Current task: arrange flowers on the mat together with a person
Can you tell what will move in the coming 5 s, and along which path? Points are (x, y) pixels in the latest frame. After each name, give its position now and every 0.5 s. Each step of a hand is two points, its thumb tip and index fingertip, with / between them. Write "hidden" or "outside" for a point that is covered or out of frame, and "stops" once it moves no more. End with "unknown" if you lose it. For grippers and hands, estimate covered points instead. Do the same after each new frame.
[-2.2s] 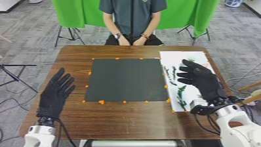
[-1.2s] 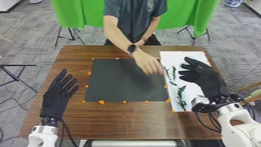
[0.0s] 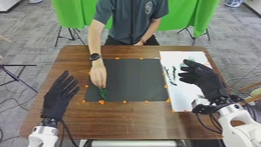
three-branched budding sprig: hidden hidden hidden (212, 98) (212, 98) (212, 98) (195, 87) (178, 76) (160, 69) (141, 80) (124, 89)
right robot hand: (179, 79)/(178, 74) (179, 79)/(179, 74) (181, 78)/(179, 74) (226, 84)/(215, 72) (226, 94)/(224, 81) (212, 104)/(226, 94) (196, 91)/(206, 84) (181, 77)/(187, 73) (164, 69)/(167, 67) (143, 81)/(143, 77) (125, 90)/(124, 85)
human hand on the left: (105, 83)/(104, 87) (107, 65)/(104, 71) (128, 37)/(127, 42) (129, 43)/(128, 46) stops

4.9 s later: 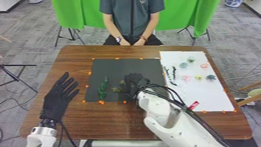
dark V-shaped sprig: (171, 75) (171, 75) (171, 75) (171, 75) (171, 75) (172, 76) (156, 85) (146, 90) stops
left robot hand: (79, 90)/(77, 82) (81, 89)/(81, 82) (80, 89)/(79, 82) (73, 88)/(72, 81) (70, 90)/(68, 82) (72, 91)/(70, 83) (73, 90)/(72, 83) stops
right robot hand: (126, 91)/(125, 85) (121, 90)/(119, 83) (123, 83)/(117, 77) (162, 69)/(156, 62) (198, 69)/(196, 61) (202, 74)/(202, 67) (197, 74)/(196, 68) (194, 75)/(193, 69) (191, 75)/(191, 68) (188, 76)/(190, 67) (187, 76)/(189, 68)
human hand on the left: (130, 44)/(128, 47) (130, 44)/(128, 47) (130, 44)/(128, 47) (130, 43)/(128, 47) (142, 43)/(142, 47) (161, 58)/(162, 63) (153, 78)/(153, 82) (136, 58)/(136, 63) (131, 42)/(130, 46) stops
human hand on the right: (134, 44)/(135, 47) (134, 44)/(135, 47) (134, 44)/(135, 47) (134, 44)/(135, 47) (136, 29)/(134, 32) (149, 8)/(151, 9) (158, 1)/(162, 0) (153, 1)/(158, 0) (133, 15)/(134, 17) (124, 29)/(123, 32) (129, 36)/(129, 39)

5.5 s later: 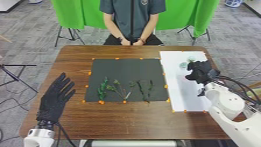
pink flower: (186, 78) (182, 75) (156, 70) (109, 73) (90, 87) (91, 88) (93, 89) stops
left robot hand: (75, 90)/(74, 82) (71, 90)/(70, 82) (64, 90)/(63, 82) (61, 88)/(60, 79) (67, 83)/(65, 74) (70, 82)/(69, 74) (70, 84)/(69, 76) (69, 87)/(69, 79) (71, 89)/(69, 82) (74, 90)/(73, 82) (76, 89)/(75, 82)
right robot hand: (185, 77)/(188, 69) (182, 77)/(183, 71) (157, 73)/(156, 67) (110, 75)/(105, 69) (91, 86)/(85, 80) (93, 85)/(86, 80) (110, 77)/(103, 70) (137, 66)/(130, 54) (194, 71)/(192, 66) (198, 80)/(197, 75) (200, 82)/(198, 77)
human hand on the left: (130, 43)/(129, 46) (130, 43)/(129, 46) (130, 43)/(129, 46) (130, 43)/(129, 46) (130, 43)/(129, 46) (130, 43)/(129, 46) (130, 43)/(129, 46) (130, 43)/(129, 46) (130, 43)/(129, 46) (128, 22)/(129, 26) (186, 68)/(185, 73)

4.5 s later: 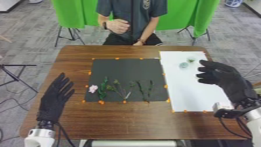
yellow flower: (199, 77) (199, 77) (168, 63) (116, 69) (105, 71) (105, 71) (105, 71) (105, 71) (105, 71) (105, 71) hidden
dark blue flower: hidden hidden hidden hidden hidden hidden (211, 78) (211, 78) (212, 78) (194, 72) (165, 69)
right robot hand: (198, 80)/(197, 75) (200, 82)/(198, 77) (202, 82)/(200, 77) (202, 83)/(201, 78) (198, 83)/(197, 78) (199, 77)/(198, 71) (207, 70)/(208, 61) (213, 75)/(215, 67) (209, 79)/(211, 73) (192, 73)/(193, 68) (165, 71)/(163, 66)
human hand on the left: (128, 22)/(129, 26) (186, 68)/(185, 73) (166, 60)/(166, 64) (116, 67)/(115, 71) (112, 40)/(112, 44) (127, 41)/(125, 44) (130, 42)/(129, 45) stops

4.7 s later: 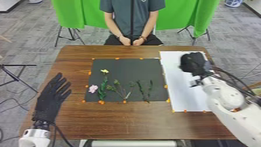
dark blue flower: (182, 67) (154, 71) (127, 74) (105, 77) (108, 82) (111, 85) stops
light blue flower: hidden hidden hidden (184, 65) (184, 65) (184, 65) hidden (184, 65) (184, 65) (174, 60) (150, 67)
right robot hand: (181, 69)/(181, 64) (154, 72)/(152, 67) (127, 76)/(123, 71) (105, 78)/(100, 74) (108, 79)/(101, 74) (122, 74)/(115, 65) (160, 65)/(154, 50) (199, 75)/(198, 68) (193, 83)/(192, 77) (192, 84)/(190, 78) (191, 85)/(189, 79)
human hand on the left: (130, 42)/(129, 45) (130, 42)/(129, 45) (130, 42)/(129, 45) (130, 42)/(129, 45) (130, 42)/(129, 45) (130, 42)/(129, 45) (130, 42)/(129, 45) (129, 38)/(128, 42) (159, 47)/(158, 51) (173, 55)/(173, 59) (149, 65)/(152, 67)

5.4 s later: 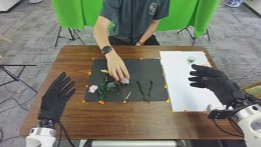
peach flower: (205, 66) hidden (205, 66) (205, 66) (205, 66) (206, 66) (192, 64) (179, 63) (166, 61) (157, 68) (149, 75)
right robot hand: (190, 85)/(188, 79) (190, 81)/(187, 77) (193, 66)/(195, 50) (197, 63)/(200, 48) (201, 64)/(204, 54) (205, 66)/(207, 60) (193, 65)/(194, 60) (181, 64)/(181, 59) (168, 63)/(168, 58) (160, 70)/(157, 64) (152, 77)/(147, 69)
human hand on the left: (124, 80)/(129, 78) (129, 48)/(128, 51) (130, 43)/(129, 46) stops

